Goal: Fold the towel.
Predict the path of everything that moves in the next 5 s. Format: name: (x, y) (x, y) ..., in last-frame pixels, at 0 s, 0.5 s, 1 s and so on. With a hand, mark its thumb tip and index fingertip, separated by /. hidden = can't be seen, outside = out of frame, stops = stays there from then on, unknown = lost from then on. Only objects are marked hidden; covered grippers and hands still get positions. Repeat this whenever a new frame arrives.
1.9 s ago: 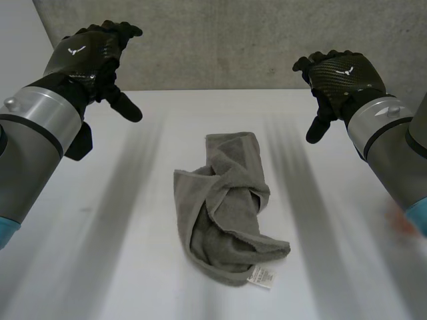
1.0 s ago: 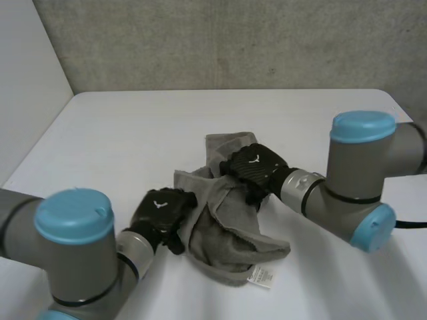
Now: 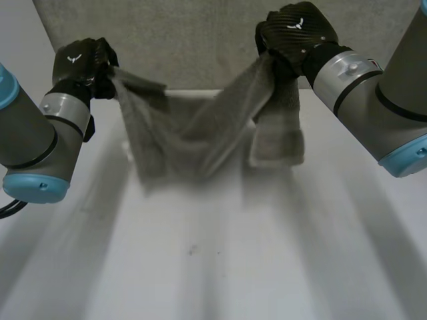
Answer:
gray towel: (210, 123) (210, 170) (210, 188) (211, 188) (212, 187) (217, 183) (216, 183) (214, 186) (215, 186) (220, 183) (227, 180)
left hand: (110, 92)/(115, 72) (129, 144)/(134, 98) (137, 184)/(145, 134) (138, 214)/(150, 175) (139, 234)/(153, 204) (138, 209)/(151, 186) (136, 193)/(151, 170) (140, 232)/(164, 183) (145, 232)/(165, 195) (147, 215)/(164, 190) (139, 202)/(156, 181)
right hand: (280, 75)/(263, 55) (284, 140)/(267, 122) (286, 168)/(269, 150) (287, 171)/(270, 153) (289, 172)/(271, 154) (290, 166)/(273, 148) (298, 154)/(281, 136) (294, 169)/(277, 151) (293, 175)/(276, 158) (292, 177)/(275, 159) (302, 169)/(284, 151)

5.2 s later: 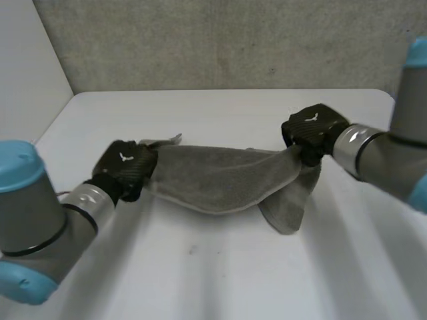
gray towel: (231, 179) (238, 122) (232, 75) (228, 147) (225, 159) (224, 164) (222, 163) (216, 157) (246, 171) (246, 157) (238, 137)
left hand: (134, 198)/(151, 176) (121, 189)/(138, 169) outside (124, 127)/(134, 107) (117, 128)/(125, 110) (112, 136)/(121, 118) (113, 138)/(122, 119) (114, 145)/(124, 127) (122, 179)/(135, 162) (130, 172)/(142, 155) (137, 156)/(149, 138)
right hand: (308, 163)/(290, 145) (330, 169)/(306, 151) outside (310, 134)/(291, 105) (305, 180)/(287, 130) (306, 222)/(289, 169) (313, 216)/(300, 181) (345, 164)/(333, 142) (363, 172)/(344, 154) (355, 165)/(336, 147) (340, 154)/(323, 135)

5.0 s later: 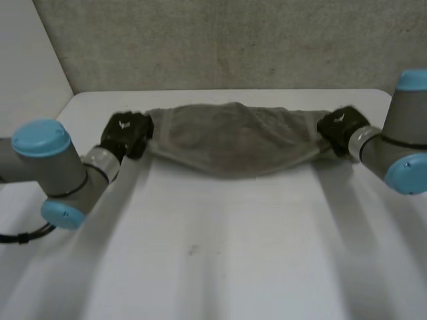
gray towel: (238, 137) (246, 188) (248, 178) (249, 175) (249, 175) (249, 175) (249, 175) (249, 175) (250, 176) (251, 178) (252, 179)
left hand: (137, 156)/(149, 138) (101, 229)/(121, 211) (126, 173)/(141, 157) (135, 160)/(153, 117) (132, 171)/(151, 120) (137, 178)/(156, 124) (137, 177)/(155, 122) (137, 176)/(154, 121) (136, 177)/(154, 122) stops
right hand: (340, 154)/(323, 135) (400, 217)/(367, 197) (367, 175)/(346, 158) (361, 171)/(337, 131) (368, 193)/(349, 159) (379, 197)/(366, 181) (401, 193)/(391, 186) (379, 203)/(365, 178) (324, 201)/(310, 175) (261, 196)/(247, 174) (199, 191)/(183, 172)

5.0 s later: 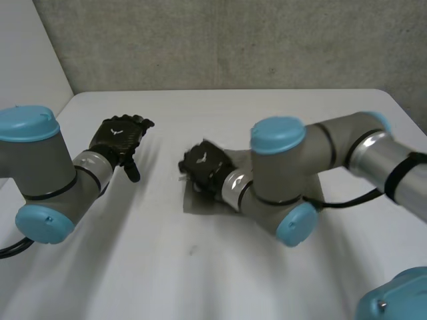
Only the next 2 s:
gray towel: (252, 179) (250, 179) (251, 179) (229, 183) (229, 183)
left hand: (135, 179)/(152, 124) (144, 176)/(163, 119) (147, 178)/(167, 121) (141, 181)/(160, 123) (203, 163)/(219, 103)
right hand: (199, 191)/(183, 172) (283, 209)/(263, 175) (325, 184)/(310, 163) (201, 216)/(172, 193) (270, 174)/(256, 115)

